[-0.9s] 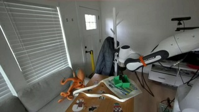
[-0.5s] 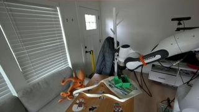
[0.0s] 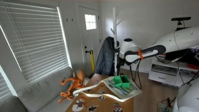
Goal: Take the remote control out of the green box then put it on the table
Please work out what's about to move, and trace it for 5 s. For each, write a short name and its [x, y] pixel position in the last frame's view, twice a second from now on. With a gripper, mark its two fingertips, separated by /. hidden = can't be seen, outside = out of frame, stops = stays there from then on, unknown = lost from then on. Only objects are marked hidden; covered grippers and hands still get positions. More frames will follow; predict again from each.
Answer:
black remote control: [123, 79] [123, 79] [123, 79] [123, 79] [123, 79] [123, 79] [123, 79] [122, 77] [119, 72] [118, 73] [113, 82]
gripper: [123, 66]/[118, 70] [127, 70]/[120, 72] [128, 71]/[121, 73] [126, 71]/[119, 73] [125, 73]/[117, 74] [124, 74]/[118, 75] [122, 74]/[119, 74] [122, 69]/[120, 69] [118, 69]/[117, 69] [117, 74]/[115, 74] [114, 80]/[113, 80]

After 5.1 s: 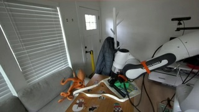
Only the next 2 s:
black remote control: [111, 85] [106, 97] [105, 102] [105, 104] [105, 107]
gripper: [112, 84]/[111, 85] [107, 96]/[106, 98] [103, 99]/[103, 101] [102, 99]/[102, 101] [103, 101]/[103, 105]

